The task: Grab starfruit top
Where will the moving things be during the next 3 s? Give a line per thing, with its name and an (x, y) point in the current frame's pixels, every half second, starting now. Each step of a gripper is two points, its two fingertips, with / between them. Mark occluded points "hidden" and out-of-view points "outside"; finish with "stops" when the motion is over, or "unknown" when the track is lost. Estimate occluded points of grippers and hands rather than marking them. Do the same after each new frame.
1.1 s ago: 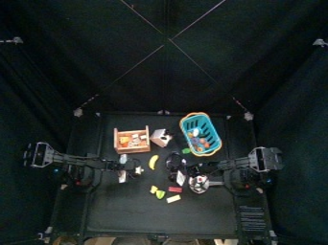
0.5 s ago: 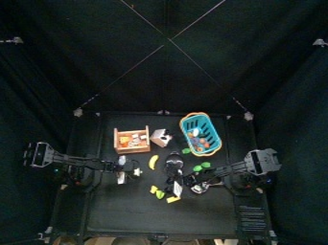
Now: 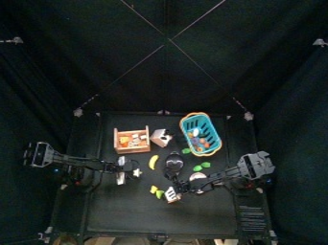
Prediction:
robot's right gripper: (160, 199)/(166, 194) (155, 201)/(162, 197) (157, 198)/(166, 194) (155, 196)/(165, 192) (157, 199)/(167, 196) (155, 195)/(165, 191) (155, 194)/(164, 192)

